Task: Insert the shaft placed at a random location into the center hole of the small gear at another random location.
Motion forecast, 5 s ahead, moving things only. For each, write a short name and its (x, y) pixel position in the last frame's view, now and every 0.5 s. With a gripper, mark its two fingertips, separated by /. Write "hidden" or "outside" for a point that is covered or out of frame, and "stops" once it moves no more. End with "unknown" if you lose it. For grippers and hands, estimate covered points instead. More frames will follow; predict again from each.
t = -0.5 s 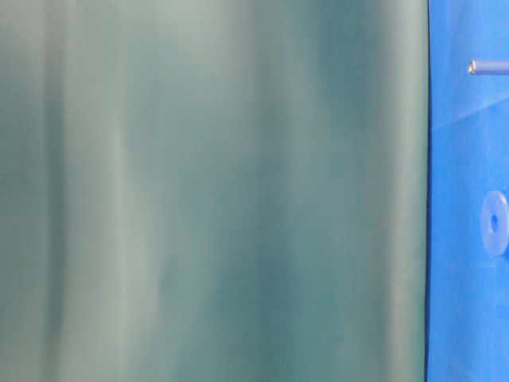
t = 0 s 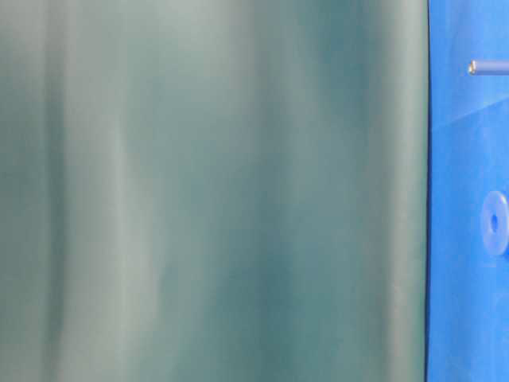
light blue shaft with metal tip: (499, 68) (499, 68) (499, 68) (499, 68) (499, 68) (444, 77) (414, 95) (418, 139) (430, 190) (447, 223) (474, 223)
black robot gripper: outside outside outside (485, 77)/(455, 72) (486, 75)/(472, 74) (427, 83)/(420, 83) (396, 100)/(390, 100) (400, 144)/(394, 144) (410, 196)/(406, 195) (427, 230)/(423, 228) (456, 231)/(452, 228)

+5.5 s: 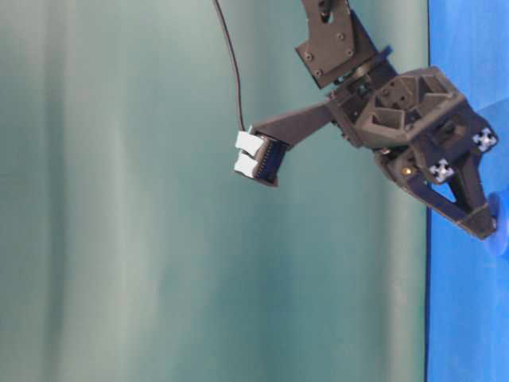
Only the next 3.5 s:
black robot gripper: (488, 234)/(484, 231) (492, 235)/(487, 231) (496, 239)/(485, 228) (414, 242)/(404, 228) (346, 207)/(338, 197) (328, 105)/(321, 108) (296, 44)/(290, 58) (299, 45)/(292, 59)

